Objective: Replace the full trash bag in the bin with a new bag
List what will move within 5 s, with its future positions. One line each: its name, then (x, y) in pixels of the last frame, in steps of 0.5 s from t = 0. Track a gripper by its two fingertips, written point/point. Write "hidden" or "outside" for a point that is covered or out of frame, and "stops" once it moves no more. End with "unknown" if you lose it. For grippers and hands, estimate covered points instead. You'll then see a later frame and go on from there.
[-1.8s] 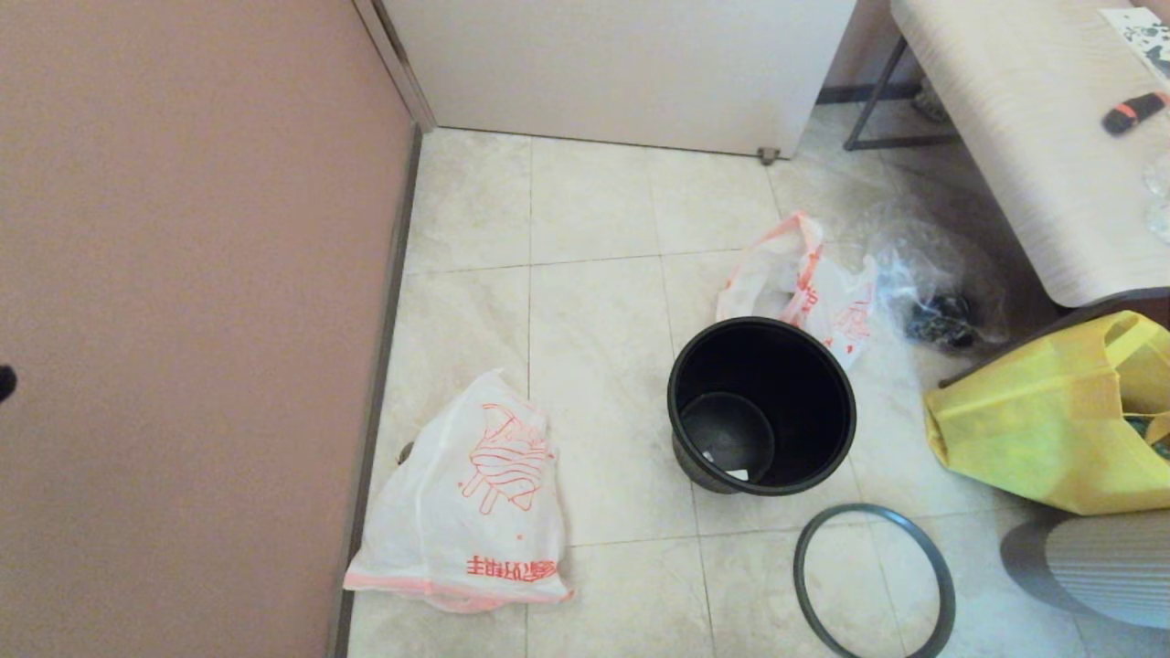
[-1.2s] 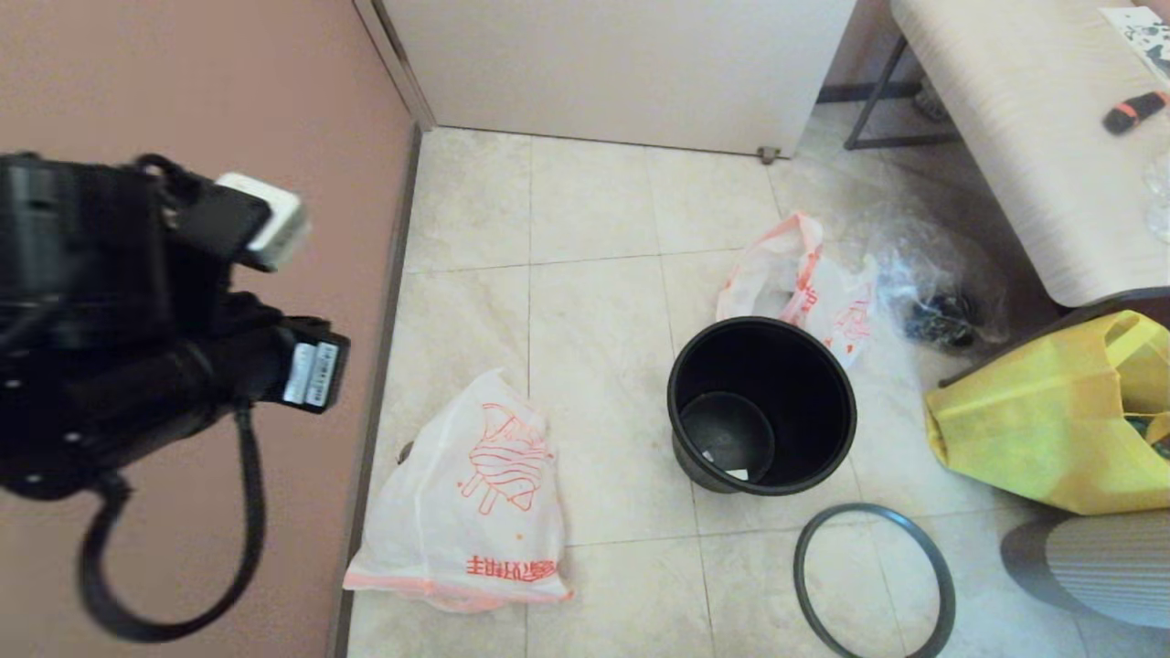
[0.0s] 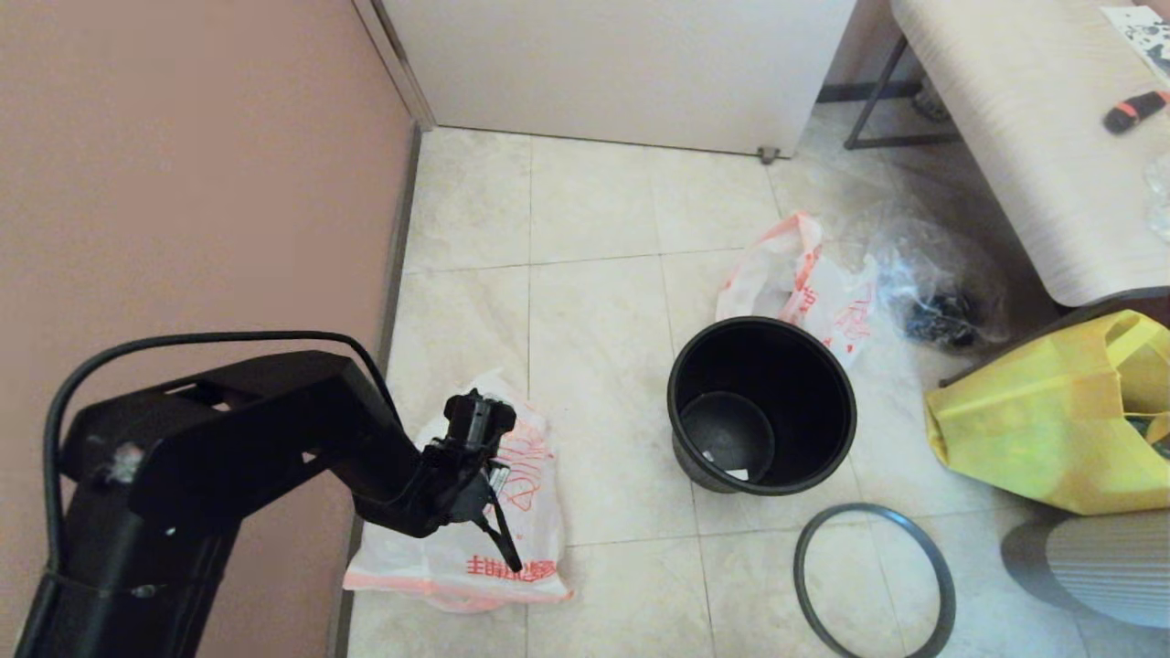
white plastic bag with red print: (466, 506) (466, 506) (465, 508) (467, 496) (468, 489) (468, 484) (469, 481) (476, 496) (496, 488) (522, 465) (570, 490)
robot's left gripper: (462, 458)/(471, 462) (455, 438)/(495, 455) (456, 457)/(503, 479) (457, 417)/(512, 436) (441, 391)/(500, 401) (451, 425)/(508, 439) (457, 440)/(497, 450) (478, 464)/(479, 464) (492, 456)/(493, 456) (490, 427)/(492, 427) (554, 438)/(556, 439)

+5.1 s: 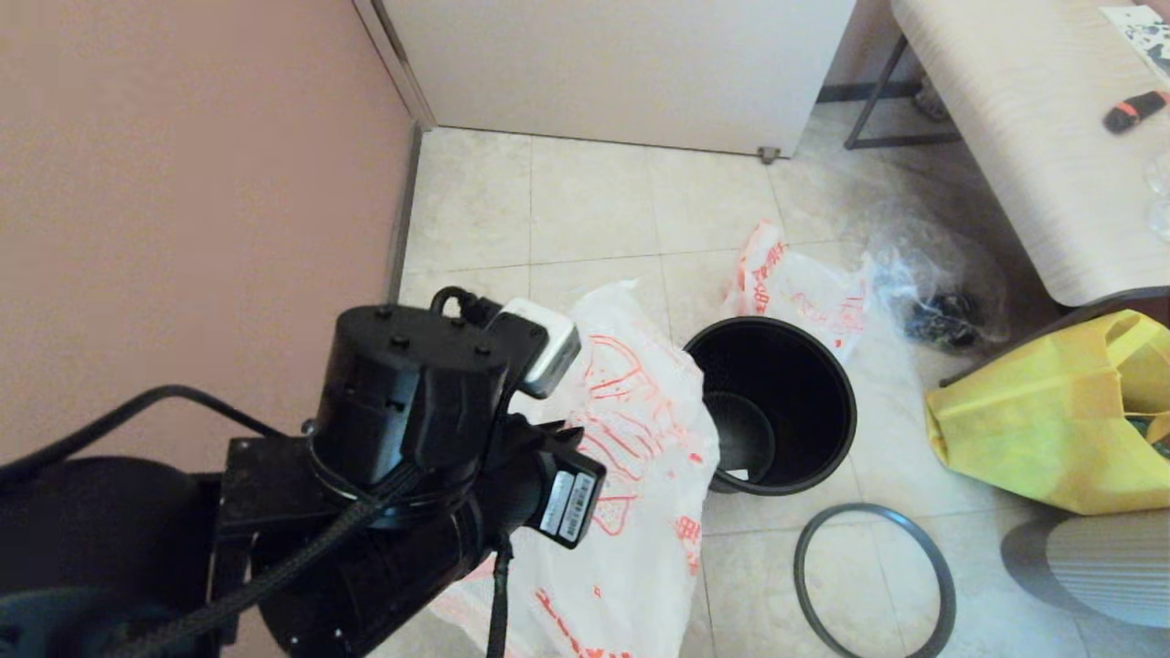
white plastic bag with red print: (578, 497) (705, 459) (721, 443) (730, 429) stops
robot's left gripper: (574, 429)/(576, 430) (731, 386)/(733, 387) (779, 419)/(780, 420) (727, 401)/(728, 401) (733, 381)/(748, 393) (732, 371)/(783, 404) (720, 383)/(790, 427) (697, 399)/(738, 420) (617, 381)/(619, 381) (581, 375)/(583, 375) (561, 348)/(563, 348)
robot's right gripper: outside outside outside outside outside outside outside outside outside outside (895, 294)/(896, 293)

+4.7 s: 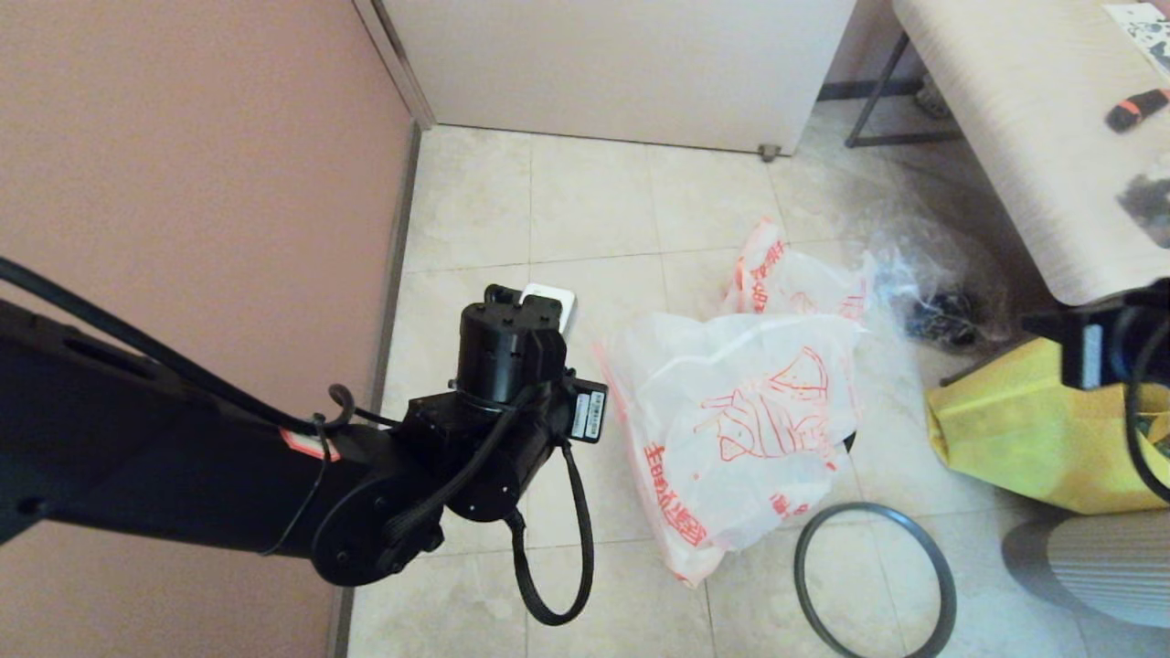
white plastic bag with red print: (735, 431) (726, 434) (717, 438) stops
white door: (622, 69) (621, 69) (620, 68) (620, 68) (617, 66) (614, 64) (608, 61) (600, 55) stops
robot's left gripper: (569, 372)/(570, 372) (558, 339)/(560, 339) (562, 334)/(564, 334) (565, 334)/(566, 334) (563, 356)/(564, 357) (563, 364)/(565, 364) (557, 353)/(559, 353) (499, 295)/(501, 296) (488, 279)/(490, 279) stops
robot's right gripper: (1021, 320)/(1023, 320) (821, 329)/(822, 328) (762, 390)/(763, 390) (756, 406)/(757, 405) (782, 411)/(783, 410) (772, 389)/(773, 389) (764, 373)/(766, 372) (710, 393)/(728, 384) (672, 402)/(722, 369) (650, 416)/(708, 372) (668, 409)/(699, 386)

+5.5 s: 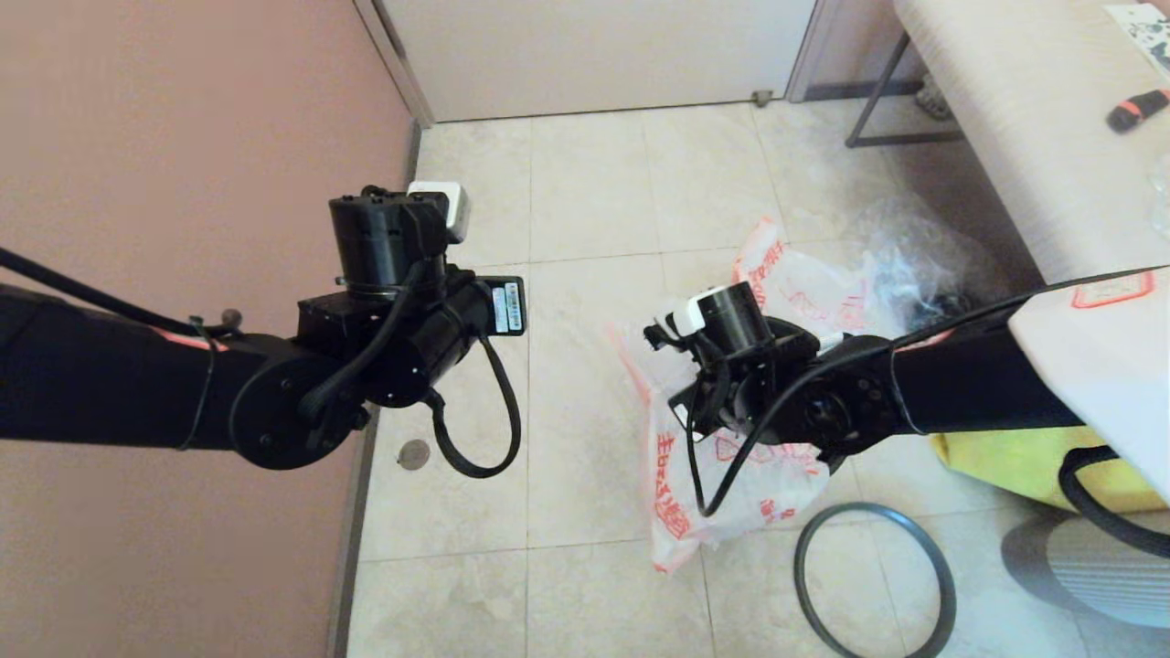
white plastic bag with red print: (728, 435) (752, 415) (764, 399) (766, 404) stops
robot's left gripper: (493, 282)/(495, 282) (513, 298)/(515, 298) (555, 340)/(556, 340) (588, 378)/(589, 378) (596, 393)/(597, 394) (593, 387)/(594, 388) (551, 347)/(552, 348) (538, 333)/(540, 333) (544, 342)/(545, 342) (587, 398)/(588, 398) (601, 435)/(602, 435)
robot's right gripper: (706, 383)/(707, 382) (809, 359)/(811, 358) (871, 338)/(873, 338) (882, 347)/(884, 347) (893, 367)/(914, 363) (879, 357)/(943, 348) (787, 389)/(869, 378) (758, 431)/(833, 421) (820, 456)/(823, 456) (893, 493)/(895, 493) (882, 477)/(883, 477)

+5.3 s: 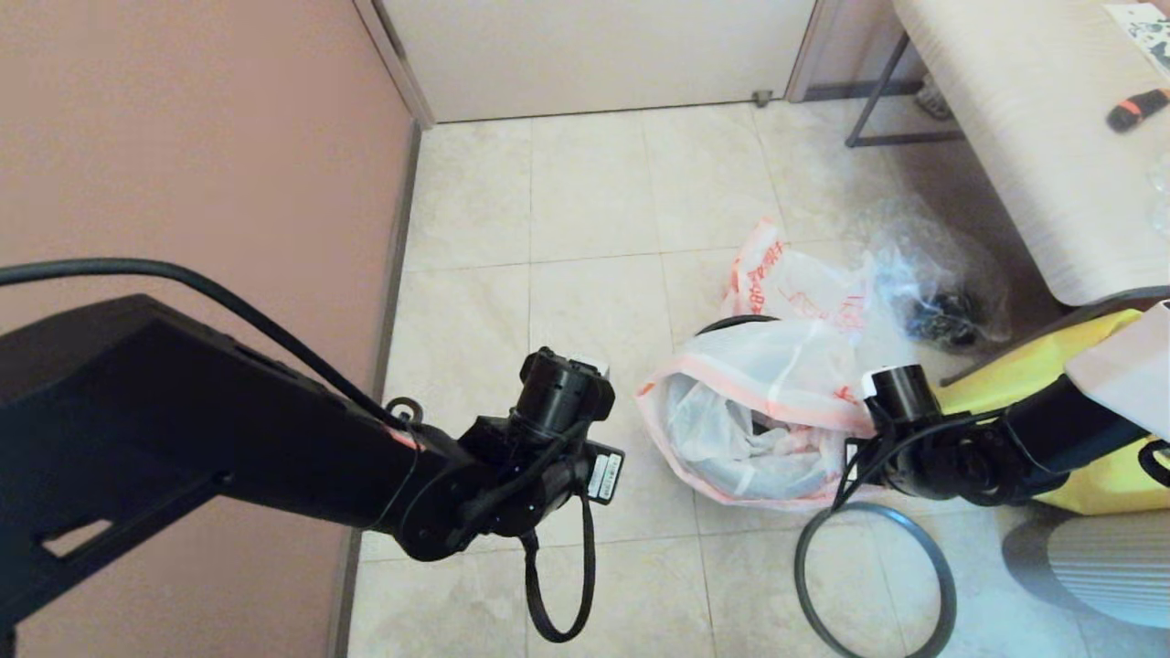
white plastic bag with red print: (764, 411) (760, 407) (759, 406) (759, 406) (759, 406) (762, 406) (762, 406) (762, 406) (769, 398) (814, 463) (782, 439)
black trash bin: (757, 406) (753, 406) (751, 405) (751, 403) (751, 401) (755, 400) (755, 400) (755, 400) (761, 395) (812, 446) (782, 420)
robot's left gripper: (587, 446)/(589, 447) (593, 449)/(595, 449) (610, 461)/(611, 462) (620, 467)/(622, 468) (617, 470)/(619, 471) (634, 474)/(636, 475) (680, 470)/(681, 471) (691, 482)/(742, 481) (700, 450)/(745, 445) (709, 444)/(715, 443) (691, 430)/(693, 430)
robot's right gripper: (881, 460)/(883, 460) (867, 437)/(869, 437) (861, 416)/(863, 416) (869, 429)/(871, 429) (853, 426)/(905, 435) (884, 455)/(936, 463) (940, 435)/(941, 435) (962, 417)/(964, 418) (978, 397)/(980, 398) (986, 390)/(988, 391) (988, 395)/(990, 396)

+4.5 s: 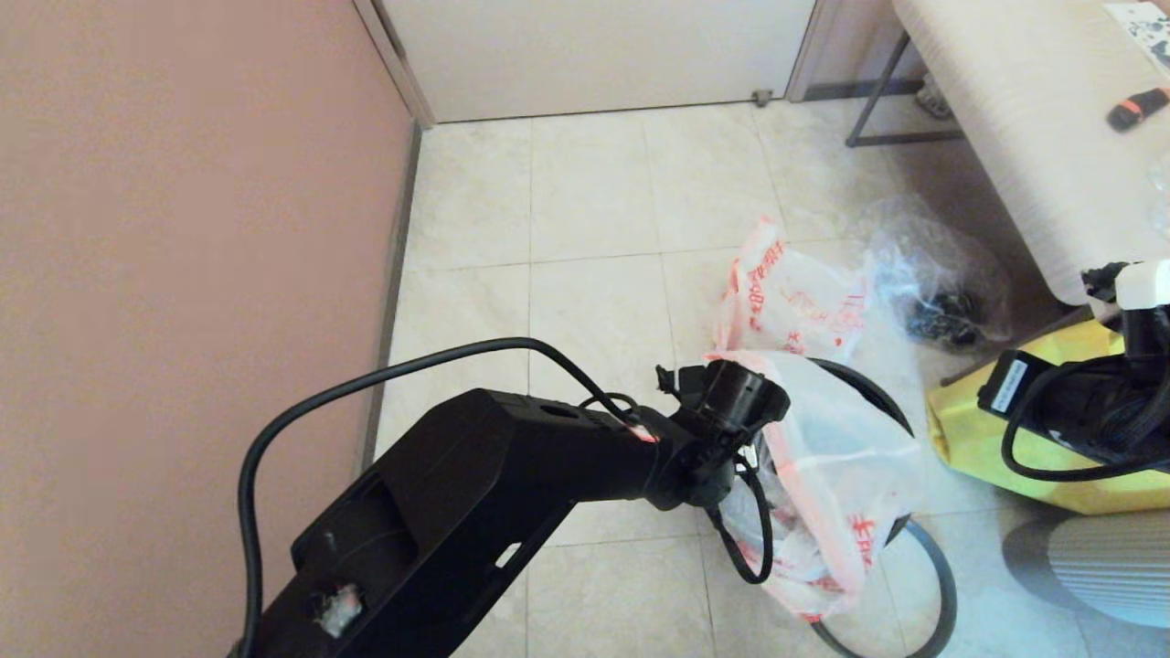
white plastic bag with red print: (817, 468) (781, 438) (768, 435) (777, 436) stops
black trash bin: (815, 450) (782, 420) stops
robot's left gripper: (709, 443)/(715, 443) (688, 431)/(690, 431) (666, 442)/(667, 442) (715, 407)/(717, 407) (728, 424)/(730, 424) (728, 422)/(730, 422) (720, 415)/(725, 415) (708, 416)/(762, 417) (637, 450)/(709, 448) (639, 427)/(713, 424) (658, 424)/(732, 426)
robot's right gripper: (986, 391)/(988, 392) (989, 395)/(991, 396) (984, 395)/(986, 395) (980, 394)/(982, 395) (971, 399)/(972, 400) (978, 397)/(980, 397) (980, 399)/(982, 400) (980, 404)/(982, 404) (978, 410)/(980, 410) stops

